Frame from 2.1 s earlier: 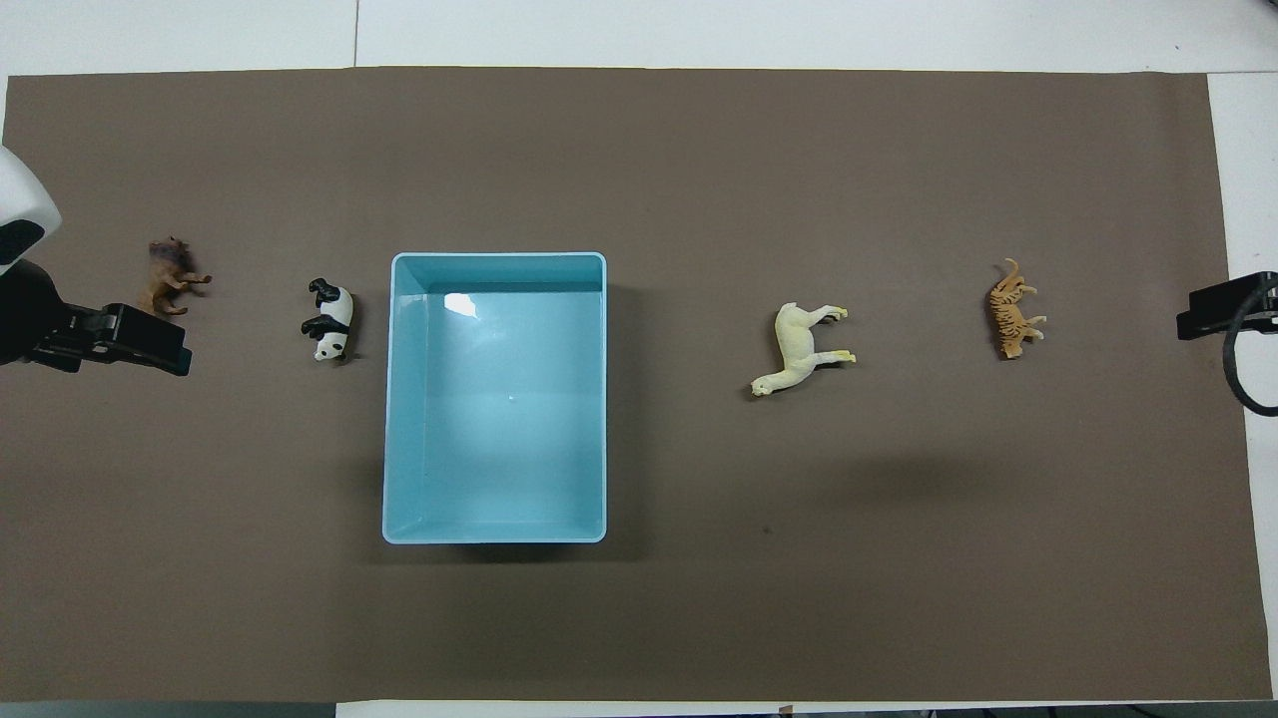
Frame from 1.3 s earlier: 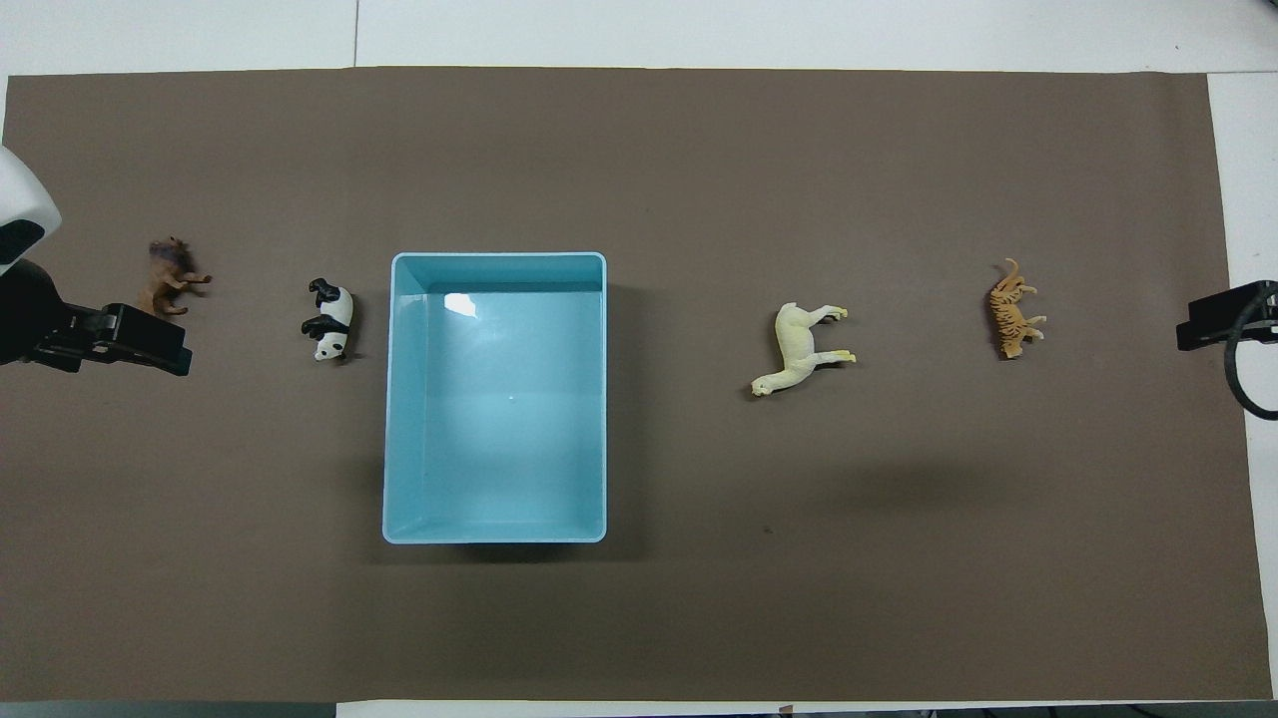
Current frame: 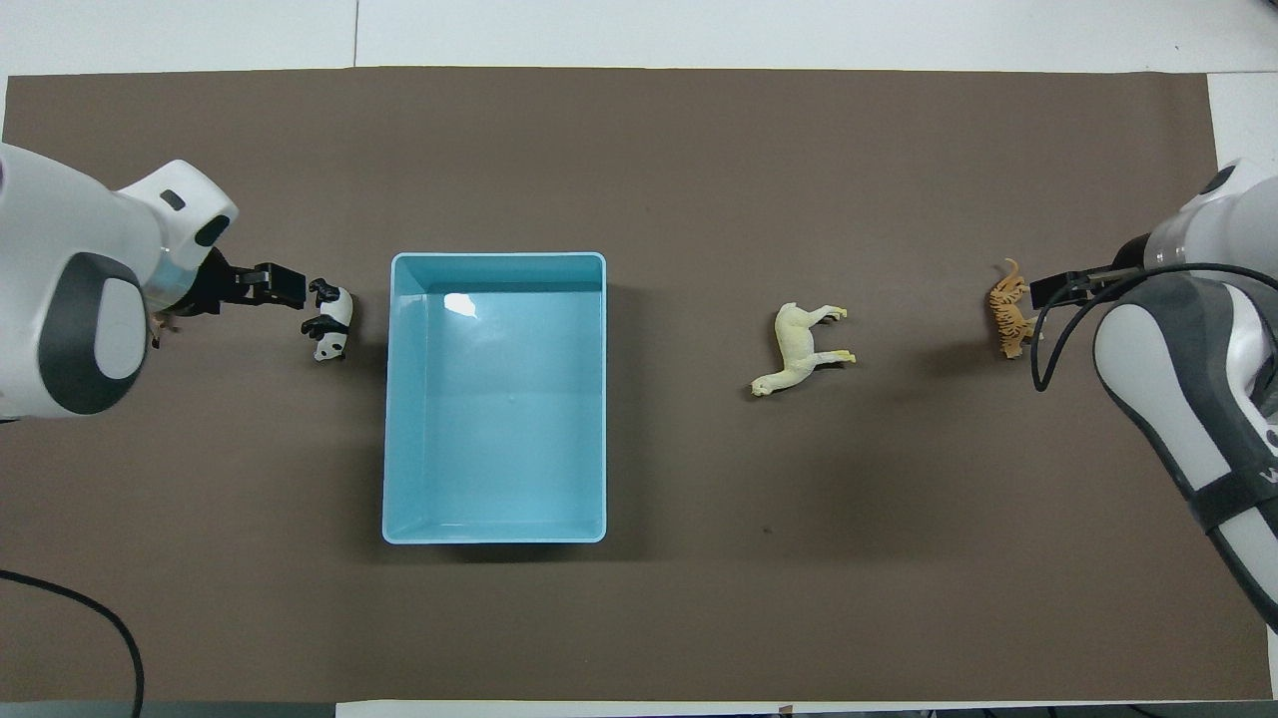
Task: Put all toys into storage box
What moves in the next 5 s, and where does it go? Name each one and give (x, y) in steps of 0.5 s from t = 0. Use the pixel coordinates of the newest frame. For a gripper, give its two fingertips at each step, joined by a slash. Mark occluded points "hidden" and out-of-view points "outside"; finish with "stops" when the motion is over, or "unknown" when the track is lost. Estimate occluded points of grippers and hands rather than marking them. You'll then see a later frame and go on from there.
black and white toy panda: (329, 321) (329, 321) (332, 321) (264, 315) (377, 370) (492, 420) (493, 421) hidden hidden hidden (493, 421)
orange toy tiger: (1014, 311) (1014, 311) (1014, 311) (1014, 311) (1018, 309) (997, 276) hidden hidden hidden hidden (569, 397)
robot's left gripper: (342, 318)/(269, 323) (362, 334)/(293, 338) (339, 336)/(299, 339) (291, 318)/(242, 330) (464, 407)/(417, 422) (422, 378)/(340, 405) (139, 329)/(53, 329) (160, 290)/(80, 289) (194, 270)/(121, 272) (187, 271)/(145, 276) (195, 258)/(164, 265)
robot's right gripper: (1087, 278)/(1010, 289) (1056, 285)/(985, 300) (1052, 295)/(982, 305) (1044, 308)/(986, 312) (1016, 310)/(991, 310) (1001, 269)/(973, 269) (744, 309)/(710, 303) (522, 386)/(492, 381) (530, 398)/(477, 386) (691, 322)/(602, 295) (827, 289)/(749, 276)

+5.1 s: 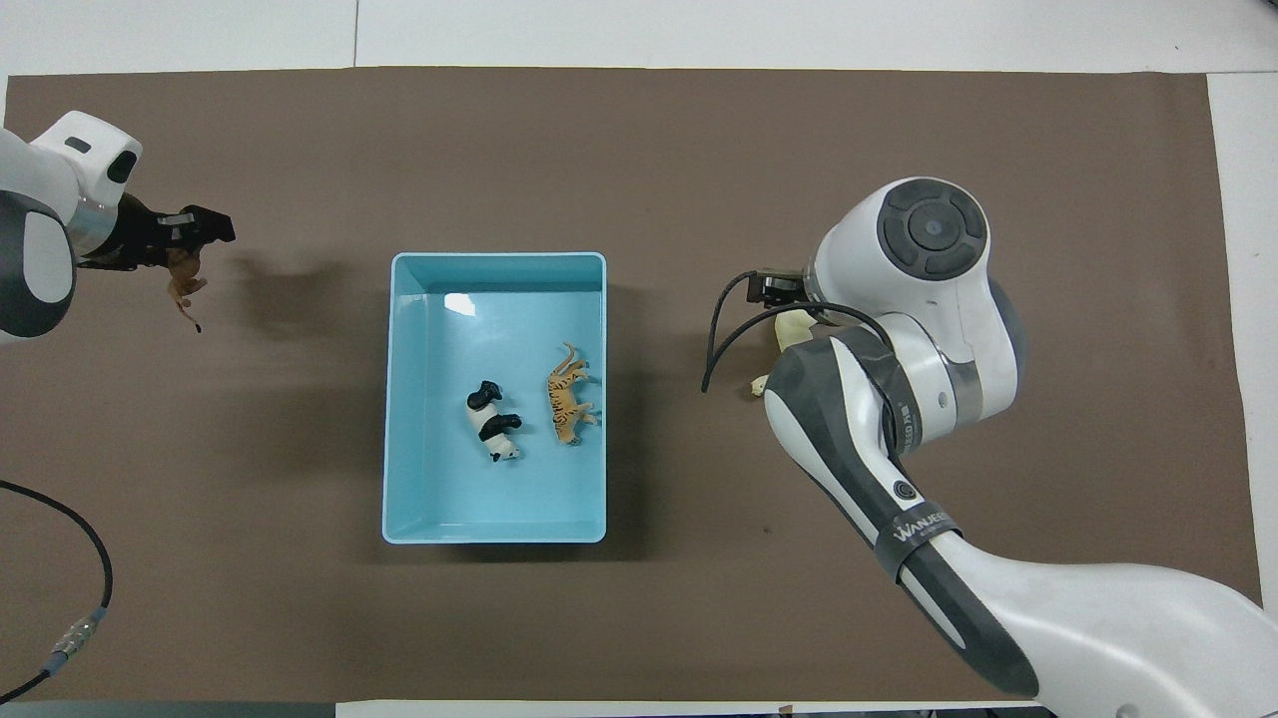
brown toy lion: (184, 267) (295, 282) (553, 355) (553, 351) (553, 349) hidden (547, 342) (533, 339) stops
cream toy llama: (801, 347) (805, 351) (805, 353) hidden hidden (547, 407) hidden (541, 429) stops
robot's left gripper: (203, 249)/(173, 259) (407, 285)/(380, 305) (502, 335)/(451, 373) (329, 305)/(243, 347) (137, 344)/(24, 357) (167, 347)/(57, 355) (163, 342)/(52, 350) (167, 341)/(60, 339) stops
robot's right gripper: (847, 309)/(772, 300) (834, 330)/(765, 324) (823, 332)/(770, 327) (800, 324)/(764, 318) (611, 358)/(565, 345) (514, 394)/(473, 386) (547, 388)/(468, 364) (852, 217)/(755, 200) (1131, 174)/(1032, 189) (1244, 236)/(1135, 249) outside/(1173, 316)

